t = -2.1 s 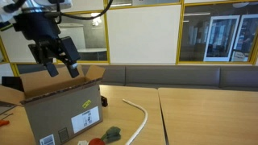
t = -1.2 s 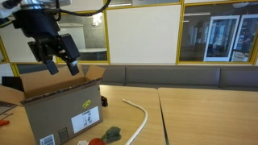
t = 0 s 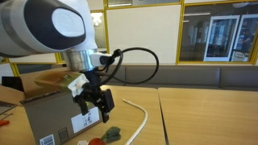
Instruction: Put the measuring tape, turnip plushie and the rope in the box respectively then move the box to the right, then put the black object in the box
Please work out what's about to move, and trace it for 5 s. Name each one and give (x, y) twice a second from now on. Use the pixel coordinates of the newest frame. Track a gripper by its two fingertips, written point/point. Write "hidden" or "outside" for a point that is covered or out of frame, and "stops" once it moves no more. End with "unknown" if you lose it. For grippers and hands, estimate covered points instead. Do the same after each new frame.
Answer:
gripper: (106, 120)/(87, 114) (122, 139)/(100, 134) (137, 143)/(116, 140) outside outside/(122, 143) outside outside outside outside outside outside

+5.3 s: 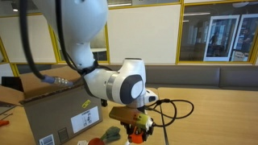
orange measuring tape: (137, 137) (129, 99) (106, 70) (71, 59) (58, 71) (56, 86) hidden hidden hidden hidden hidden
gripper: (145, 140)/(129, 135) (138, 101)/(123, 98) (113, 69)/(101, 70) (78, 56)/(66, 58) (65, 70)/(53, 69) (64, 89)/(53, 86) (69, 90)/(57, 87) (70, 76)/(58, 74) (72, 45)/(60, 45) (82, 30)/(72, 32) (105, 71)/(95, 68)

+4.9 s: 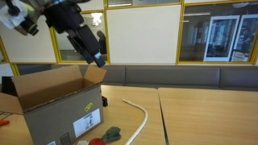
turnip plushie: (104, 139) (104, 139) (104, 139) (104, 139) (104, 139) (104, 139) (104, 139) (104, 139) (105, 139) (110, 131) (112, 120)
gripper: (103, 64)/(92, 62) (113, 116)/(102, 105) (104, 142)/(96, 124) (94, 143)/(84, 127) outside/(78, 139) outside/(83, 141) outside/(90, 141) outside/(94, 143) outside (103, 143)/(101, 142) (111, 122)/(109, 120)

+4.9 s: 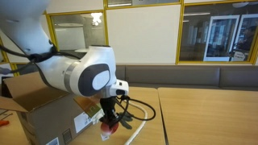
turnip plushie: (114, 124) (98, 90) (83, 69) (71, 71) (67, 85) (67, 93) hidden hidden hidden hidden hidden
gripper: (111, 127)/(109, 125) (100, 88)/(98, 87) (79, 68)/(76, 68) (67, 72)/(64, 71) (63, 87)/(61, 87) (68, 99)/(60, 97) (72, 92)/(61, 88) (73, 71)/(62, 67) (87, 50)/(76, 47) (118, 59)/(105, 54) (137, 91)/(122, 85)

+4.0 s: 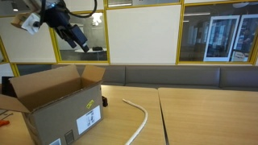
gripper: (87, 50)/(76, 47) (118, 59)/(105, 54) (137, 91)/(122, 85) (144, 109)/(128, 105) (144, 115)/(128, 110) (143, 122)/(128, 116) (144, 132)/(130, 125) (144, 138)/(130, 132) (148, 132)/(134, 126) (149, 134)/(136, 128) (147, 135)/(139, 131)

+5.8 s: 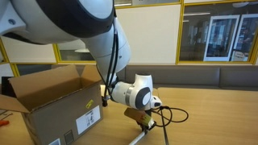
white rope: (140, 125) (141, 122) (136, 107) (127, 81) (103, 62) (80, 46) (78, 55) (75, 65) (71, 81) hidden hidden
gripper: (146, 134)/(144, 132) (150, 122)/(147, 121) (142, 91)/(140, 90) (126, 57)/(124, 57) (97, 30)/(95, 30) (75, 18)/(73, 18) (71, 23)/(69, 23) (75, 43)/(74, 43) (73, 61)/(71, 61) (72, 75)/(67, 74) (75, 79)/(65, 76)

